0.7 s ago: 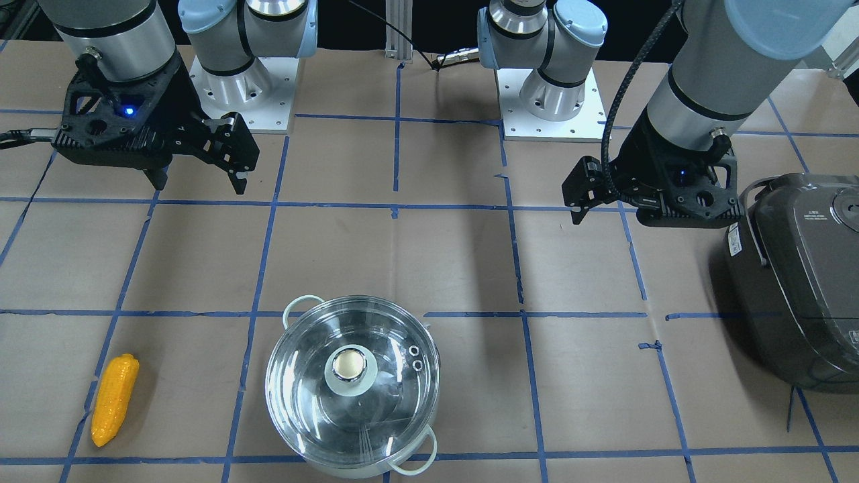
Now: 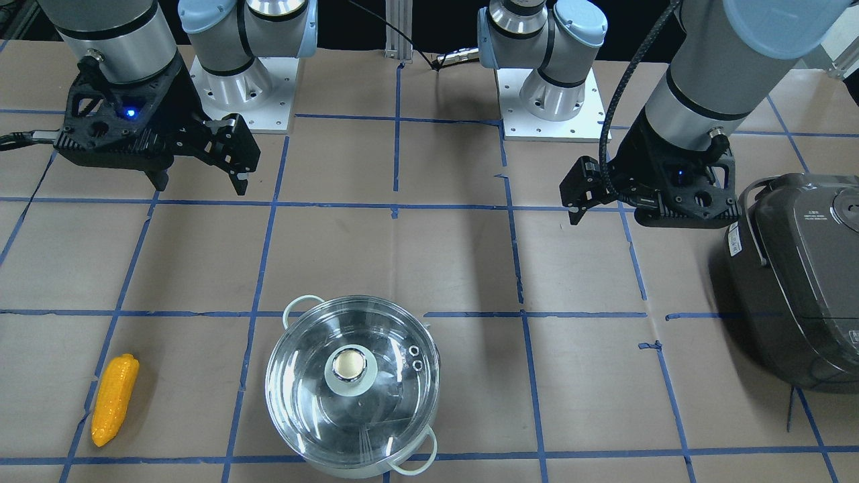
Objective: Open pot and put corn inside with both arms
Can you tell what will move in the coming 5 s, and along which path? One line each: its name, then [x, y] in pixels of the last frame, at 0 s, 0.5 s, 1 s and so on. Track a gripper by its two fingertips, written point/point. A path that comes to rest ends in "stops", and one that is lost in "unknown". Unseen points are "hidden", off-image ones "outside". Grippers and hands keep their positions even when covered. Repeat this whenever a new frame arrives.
yellow corn cob: [114, 398] [114, 398] [114, 398] [114, 398] [114, 398] [114, 398] [114, 398] [132, 399] [187, 400] [251, 402] [332, 406]
glass pot lid with knob: [352, 380] [352, 380] [352, 380] [352, 380] [352, 380] [352, 380] [375, 378] [444, 381] [543, 397] [603, 407] [601, 407]
robot's left gripper: [640, 223]/[573, 222] [596, 245]/[526, 240] [461, 306]/[389, 301] [393, 348]/[325, 343] [386, 360]/[320, 356] [371, 365]/[329, 362] [371, 352]/[335, 349] [486, 355]/[447, 352] [604, 390]/[569, 385] [623, 398]/[593, 393] [618, 396]/[589, 392]
robot's right gripper: [242, 190]/[169, 187] [242, 191]/[169, 187] [194, 214]/[118, 207] [112, 289]/[40, 277] [122, 366]/[58, 364] [141, 392]/[89, 394] [139, 394]/[92, 396] [125, 394]/[100, 395] [139, 395]/[110, 397] [303, 383]/[274, 385] [360, 385]/[334, 388]

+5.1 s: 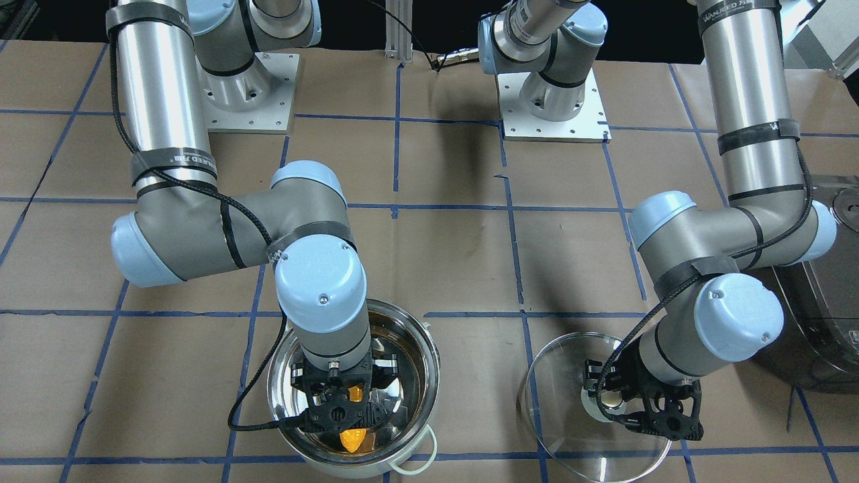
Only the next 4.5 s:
robot's left gripper: [619, 396]/[590, 392] [635, 395]/[607, 392] [655, 392]/[603, 386] [630, 327]/[570, 324] [620, 242]/[553, 236] [624, 223]/[557, 218] [631, 221]/[564, 217] stops
robot's right gripper: [367, 390]/[341, 393] [381, 394]/[355, 398] [384, 372]/[321, 379] [310, 292]/[235, 295] [273, 222]/[202, 226] [259, 194]/[185, 197] [248, 186]/[174, 183] stops

